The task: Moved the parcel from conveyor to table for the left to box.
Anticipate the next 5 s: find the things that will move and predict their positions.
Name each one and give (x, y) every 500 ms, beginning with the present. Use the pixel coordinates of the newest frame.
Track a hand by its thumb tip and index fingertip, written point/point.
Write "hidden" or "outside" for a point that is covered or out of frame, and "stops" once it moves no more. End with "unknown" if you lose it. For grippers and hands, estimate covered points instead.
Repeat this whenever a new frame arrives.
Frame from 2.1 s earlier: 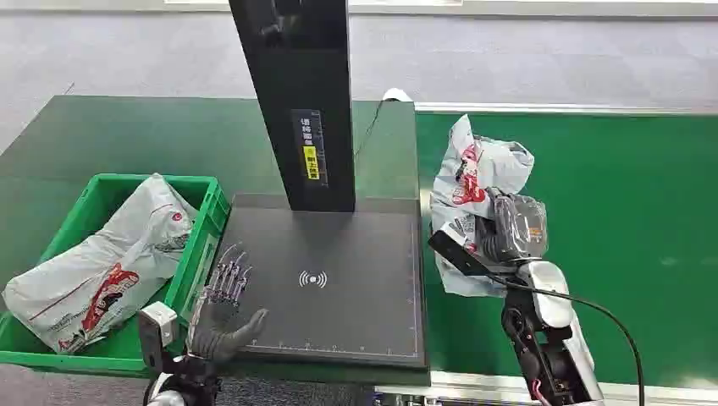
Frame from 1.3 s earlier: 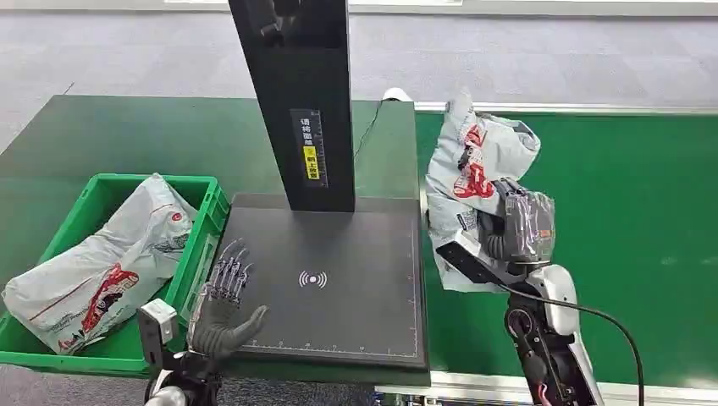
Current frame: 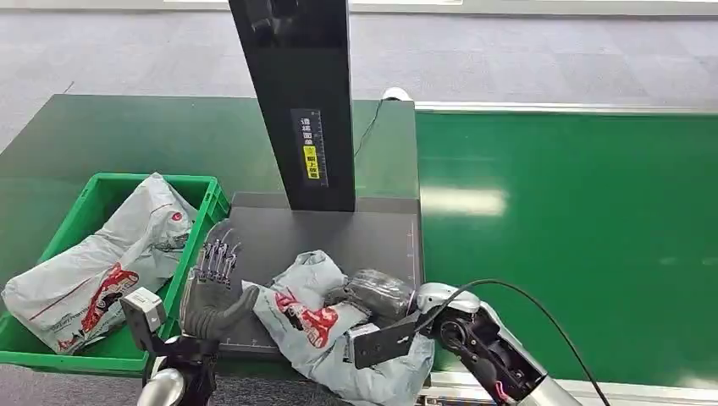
white parcel with red print: (342, 330) (339, 311) (341, 312) (344, 312) (346, 312) (346, 312) (348, 311) (348, 309) (350, 306) (354, 308) (358, 310)
left robot hand: (255, 288)/(238, 244) (252, 306)/(232, 258) (295, 326)/(281, 264) (338, 346)/(330, 269) (369, 349)/(371, 270) (387, 328)/(395, 265) (409, 311)/(415, 262) (424, 298)/(439, 260) (435, 292)/(454, 264) (407, 298)/(420, 256) (378, 304)/(385, 248)
right robot hand: (348, 327)/(328, 296) (366, 298)/(349, 214) (363, 300)/(345, 226) (361, 303)/(342, 238) (362, 306)/(345, 246) (371, 308)/(356, 250) (379, 305)/(371, 243) (388, 299)/(392, 224) (399, 294)/(414, 219) (413, 279)/(449, 205) (426, 264)/(484, 192)

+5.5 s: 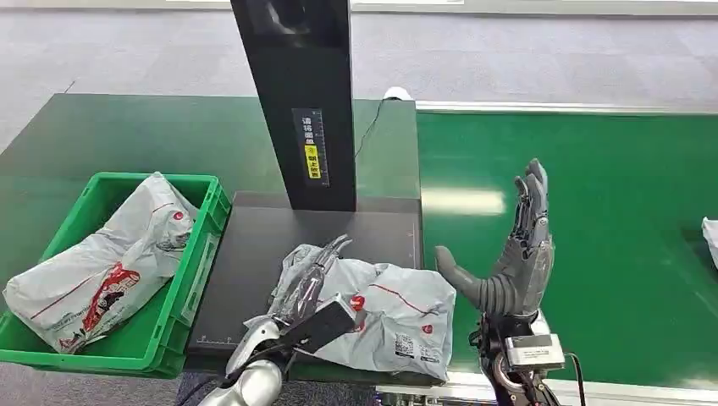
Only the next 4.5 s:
white parcel with red print: (362, 312) (366, 319) (366, 319) (338, 298) (310, 278) (261, 252) (143, 216) (85, 224) (87, 238) (90, 243)
flat white parcel: (712, 239) (709, 244) (706, 252) (702, 257) (699, 261) (696, 266) (693, 270) (689, 275) (685, 279) (682, 282)
left robot hand: (350, 311)/(350, 240) (372, 354)/(401, 303) (376, 343)/(398, 313) (344, 321)/(361, 290) (313, 299)/(325, 268) (264, 272)/(269, 241) (158, 232)/(150, 205) (101, 224)/(81, 197) (100, 232)/(52, 193) (109, 250)/(21, 195)
right robot hand: (440, 249)/(519, 178) (436, 242)/(513, 170) (430, 242)/(504, 169) (437, 245)/(503, 174) (445, 249)/(502, 179) (453, 252)/(503, 184) (462, 253)/(513, 187) (462, 250)/(515, 186) (453, 249)/(503, 186) (440, 257)/(480, 200)

